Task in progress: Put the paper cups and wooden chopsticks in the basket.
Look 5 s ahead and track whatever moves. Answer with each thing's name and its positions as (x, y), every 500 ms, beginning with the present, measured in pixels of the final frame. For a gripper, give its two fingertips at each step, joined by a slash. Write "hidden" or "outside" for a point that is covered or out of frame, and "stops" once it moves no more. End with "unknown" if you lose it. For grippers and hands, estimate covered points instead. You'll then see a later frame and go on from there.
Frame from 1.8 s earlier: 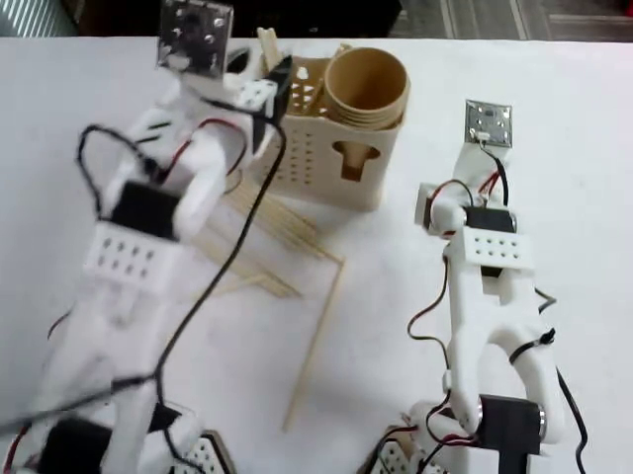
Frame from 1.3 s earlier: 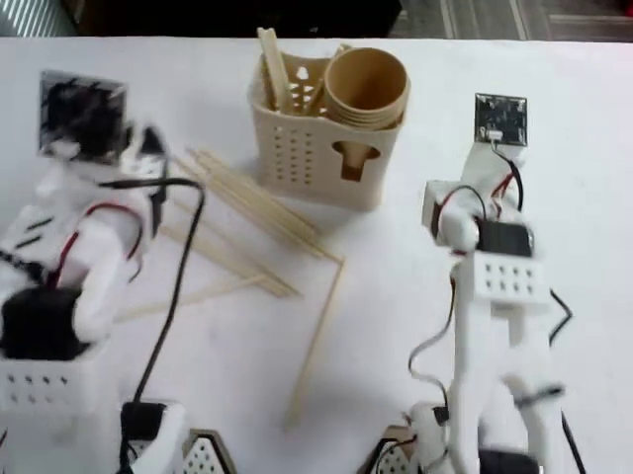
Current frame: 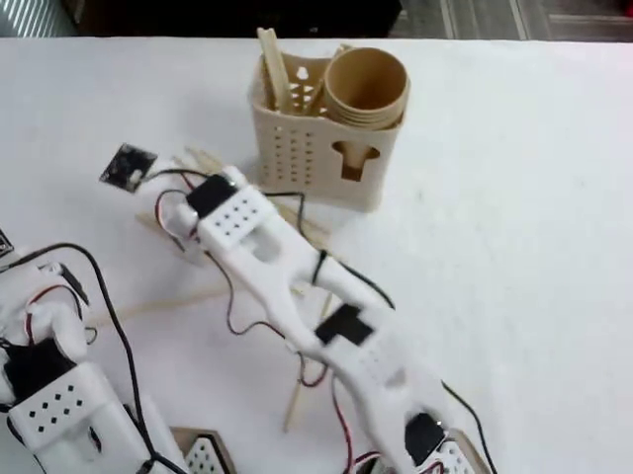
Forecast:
wooden chopstick: (210, 256) (210, 256) (210, 256) (213, 258) (208, 229) (220, 81) hidden hidden hidden (319, 122) (318, 121)
wooden chopstick: (217, 256) (217, 256) (217, 256) (221, 262) (224, 271) stops
right gripper: (185, 249)/(203, 231) (180, 251)/(197, 235) (181, 251)/(194, 237) (188, 249)/(193, 242) (183, 213)/(189, 207) (214, 82)/(222, 77) (260, 9)/(270, 6) (273, 26)/(290, 20) (265, 87)/(286, 78) (221, 177)/(241, 163) (224, 212)/(245, 193)

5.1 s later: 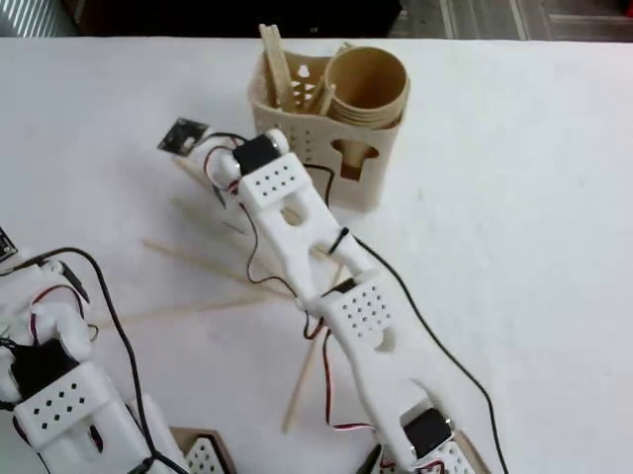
wooden chopstick: (260, 197) (258, 205) (254, 215) (247, 224) (237, 242) (234, 232) (232, 221) (234, 199) (238, 146) (249, 94) (267, 78)
wooden chopstick: (234, 203) (234, 203) (232, 207) (222, 220) (216, 231) (213, 229) stops
wooden chopstick: (254, 202) (254, 207) (252, 214) (250, 219) (246, 220) (244, 220) (242, 217) (239, 214) stops
wooden chopstick: (275, 218) (275, 221) (271, 228) (265, 233) (253, 247) (253, 244) (253, 239) (255, 236) (260, 240) (266, 239) (267, 229)
right gripper: (228, 216)/(248, 197) (236, 222)/(257, 198) (236, 224)/(252, 202) (236, 228)/(246, 213) (224, 242)/(230, 233) (223, 231)/(229, 223) (223, 220)/(228, 212) (226, 199)/(232, 192) (238, 153)/(245, 146) (251, 100)/(261, 95) (260, 67)/(273, 65)

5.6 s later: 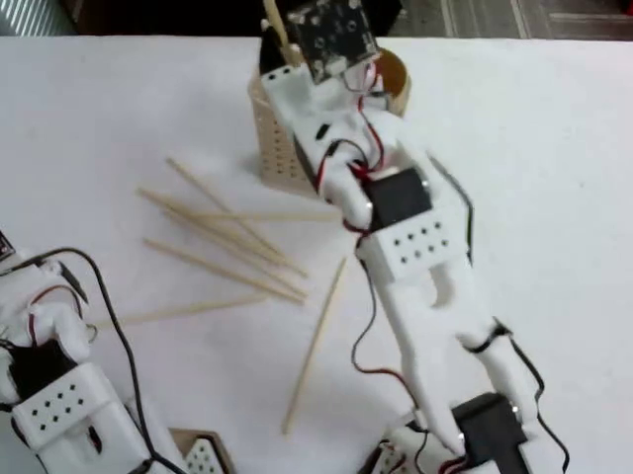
wooden chopstick: (289, 59) (287, 74) (285, 88) (283, 100) stops
wooden chopstick: (180, 311) (180, 311) (180, 311) (180, 311) (180, 311) (180, 311) (181, 305) (185, 290) (188, 275) (197, 196) (222, 94)
left gripper: (47, 269)/(63, 264) (47, 269)/(63, 264) (47, 269)/(63, 264) (50, 265)/(69, 260) (85, 260)/(109, 264) (133, 277)/(149, 299) (150, 287)/(158, 312) (160, 279)/(166, 297) (170, 272)/(174, 282) (183, 208)/(188, 214) (212, 106)/(221, 109)
right gripper: (270, 27)/(287, 28) (279, 50)/(298, 48) (288, 73)/(309, 69) (303, 120)/(325, 114) (344, 206)/(360, 203) (367, 207)/(380, 207) (368, 207)/(381, 207) (372, 206)/(385, 206) (375, 205)/(388, 205) stops

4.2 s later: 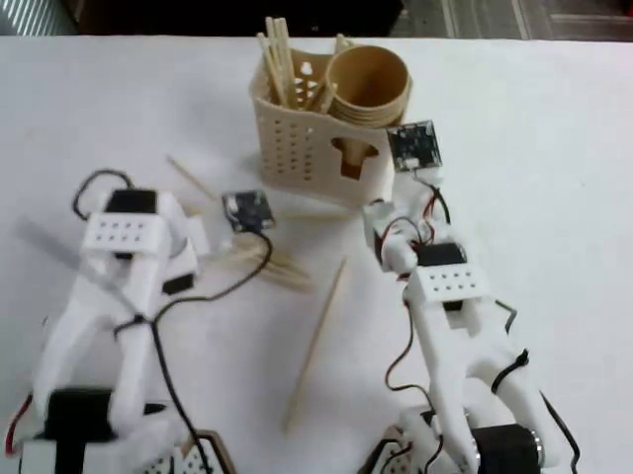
wooden chopstick: (190, 269) (202, 148) (240, 64) (283, 25) (315, 109) (315, 116) stops
left gripper: (174, 269)/(177, 276) (189, 168)/(195, 173) (233, 63)/(242, 66) (280, 0)/(292, 3) (272, 38)/(309, 44) (222, 143)/(251, 162) (196, 214)/(212, 241) (193, 241)/(201, 269) (206, 237)/(211, 267) (211, 242)/(213, 267) (208, 254)/(208, 262)

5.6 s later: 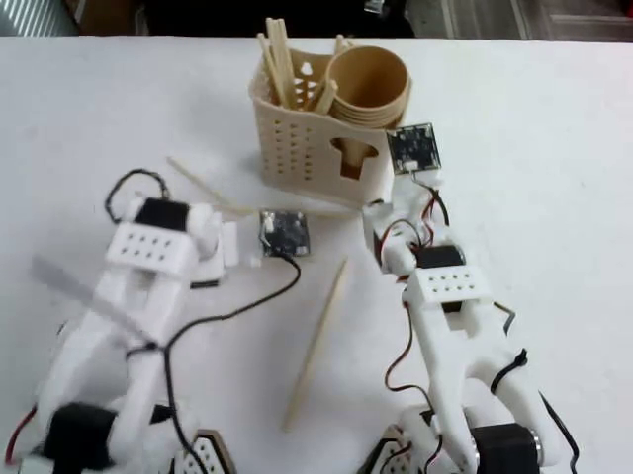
wooden chopstick: (226, 255) (228, 133) (203, 15) (267, 22) (311, 73) (314, 95) stops
wooden chopstick: (213, 223) (213, 223) (213, 223) (213, 223) (213, 223) (213, 223) (213, 223) (213, 223) (213, 223) (212, 230) (207, 263)
left gripper: (201, 251)/(201, 259) (205, 151)/(211, 158) (200, 5)/(212, 9) (264, 10)/(275, 14) (284, 39)/(311, 47) (199, 111)/(224, 130) (173, 184)/(191, 207) (181, 206)/(191, 232) (187, 209)/(191, 236) (192, 218)/(194, 242) (190, 257)/(190, 267)

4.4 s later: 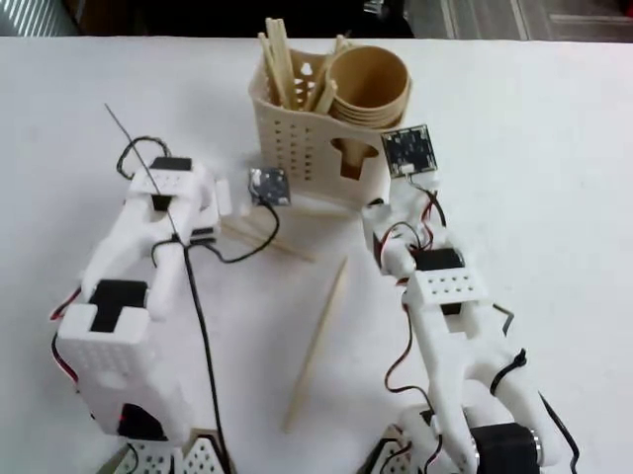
wooden chopstick: (213, 223) (208, 256) (205, 268) (210, 248) (213, 167) (213, 60) (242, 41) (290, 81) (310, 106) (311, 116) (311, 116)
left gripper: (193, 210)/(195, 237) (191, 249)/(191, 262) (185, 264)/(185, 272) (190, 245)/(190, 253) (201, 167)/(206, 174) (206, 62)/(216, 66) (229, 23)/(247, 27) (258, 31)/(289, 35) (228, 47)/(266, 50) (155, 88)/(186, 89) (122, 154)/(140, 153)
right gripper: (376, 203)/(389, 203) (376, 203)/(389, 203) (376, 203)/(389, 203) (376, 203)/(389, 203) (376, 203)/(389, 203) (376, 203)/(389, 203) (376, 203)/(389, 203) (376, 200)/(389, 201) (376, 199)/(389, 200) (370, 207)/(383, 206) (350, 227)/(364, 223)

